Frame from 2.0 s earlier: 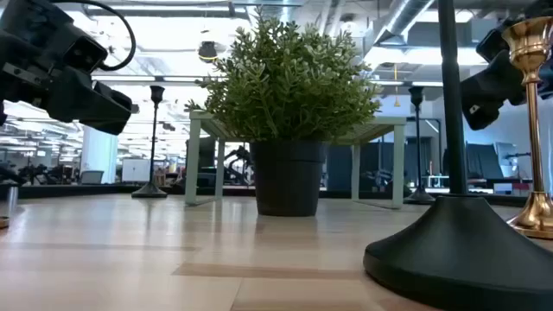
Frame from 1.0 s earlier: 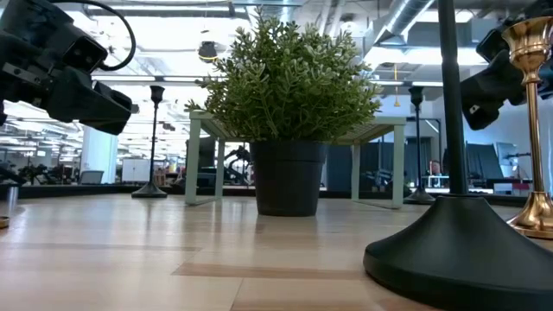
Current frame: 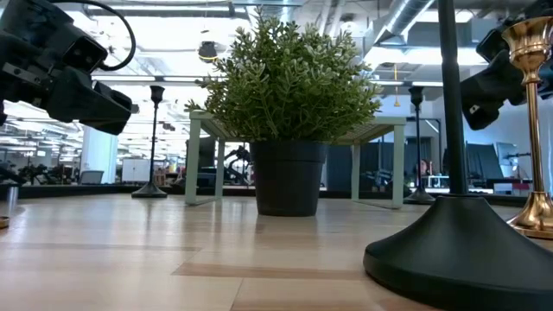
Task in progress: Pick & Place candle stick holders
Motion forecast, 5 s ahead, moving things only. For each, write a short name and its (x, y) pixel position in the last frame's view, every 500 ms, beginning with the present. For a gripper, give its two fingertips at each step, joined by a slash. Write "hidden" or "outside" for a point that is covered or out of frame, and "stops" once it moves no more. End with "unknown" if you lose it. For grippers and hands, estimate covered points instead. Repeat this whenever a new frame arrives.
robot's left gripper: (126, 117)/(124, 116) (126, 117)/(125, 116) (126, 117)/(125, 116) (127, 115)/(126, 114) (130, 107)/(129, 106) (138, 85)/(137, 84) (145, 79)/(144, 78) (158, 70)/(158, 69) (183, 43)/(183, 43) (180, 79)/(180, 79) (156, 17)/(156, 16)
robot's right gripper: (447, 95)/(447, 95) (447, 95)/(447, 95) (447, 95)/(447, 95) (447, 95)/(447, 95) (447, 95)/(447, 95) (447, 95)/(447, 95) (441, 91)/(441, 91) (427, 87)/(427, 87) (425, 67)/(425, 67) (417, 70)/(417, 70) (417, 72)/(417, 72)

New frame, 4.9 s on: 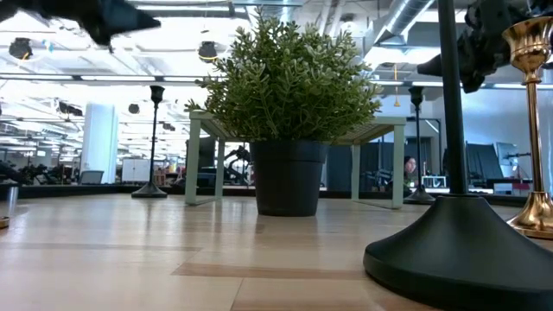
robot's left gripper: (162, 21)/(162, 21) (137, 30)/(137, 30) (132, 60)/(132, 60) (143, 92)/(143, 92) (137, 120)/(138, 120) (144, 125)/(150, 126) (145, 122)/(158, 123) (156, 127)/(170, 125) (156, 137)/(171, 136) (162, 136)/(168, 135) (166, 135)/(167, 135)

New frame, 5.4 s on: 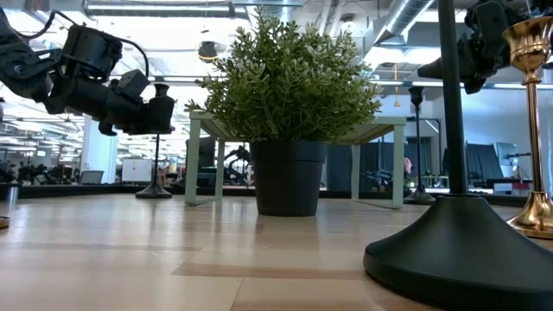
black candlestick holder: (156, 142) (184, 106) (202, 71) (221, 56) (239, 61) (247, 66) (250, 70) stops
robot's left gripper: (171, 134)/(171, 134) (201, 102)/(201, 102) (215, 60)/(215, 60) (236, 47)/(236, 47) (260, 59)/(260, 59) (262, 61)/(262, 61) (264, 70)/(264, 70) (264, 71)/(265, 70) (262, 70)/(266, 69) stops

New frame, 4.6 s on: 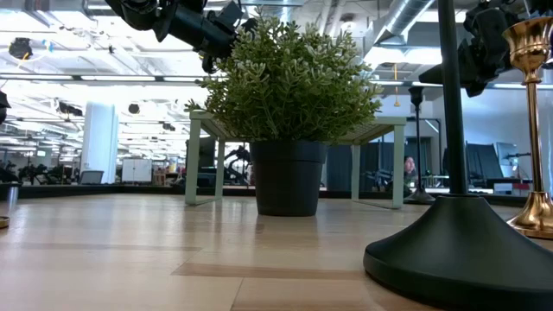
robot's left gripper: (260, 71)/(267, 68) (257, 71)/(264, 69) (250, 58)/(261, 54) (231, 52)/(242, 47) (218, 47)/(228, 42) (221, 54)/(229, 48) (202, 56)/(205, 54) (195, 79)/(195, 79) (190, 56)/(190, 55) stops
robot's right gripper: (418, 80)/(418, 80) (418, 80)/(418, 80) (419, 81)/(419, 81) (419, 81)/(419, 81) (419, 81)/(419, 81) (419, 81)/(419, 81) (419, 81)/(419, 81) (419, 81)/(419, 81) (431, 111)/(431, 111) (429, 111)/(432, 112) (416, 113)/(427, 115)

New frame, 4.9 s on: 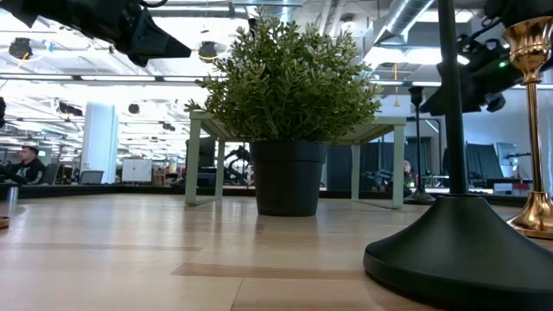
black candlestick holder: (418, 145) (418, 145) (420, 145) (424, 129) (398, 88) (353, 36) (323, 50) (304, 60) (301, 66) (299, 72) (298, 73)
robot's right gripper: (419, 112)/(429, 114) (407, 122)/(418, 123) (406, 133)/(412, 133) (408, 123)/(408, 123) (401, 50)/(401, 50) (342, 11)/(342, 11) (296, 21)/(296, 21) (287, 52)/(287, 52) (288, 58)/(288, 58) stops

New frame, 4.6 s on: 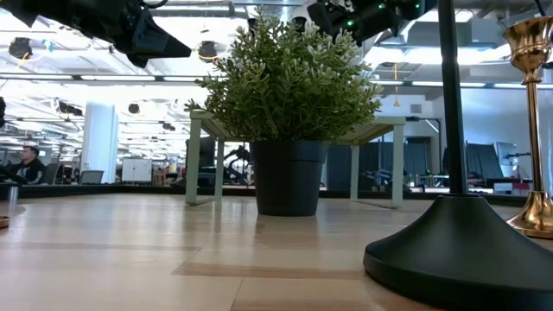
robot's right gripper: (288, 64)/(289, 64) (287, 60)/(287, 60) (287, 60)/(287, 61) (288, 52)/(292, 56) (330, 27)/(332, 35) (386, 9)/(385, 18) outside/(419, 4) outside outside (462, 3)/(455, 16) outside

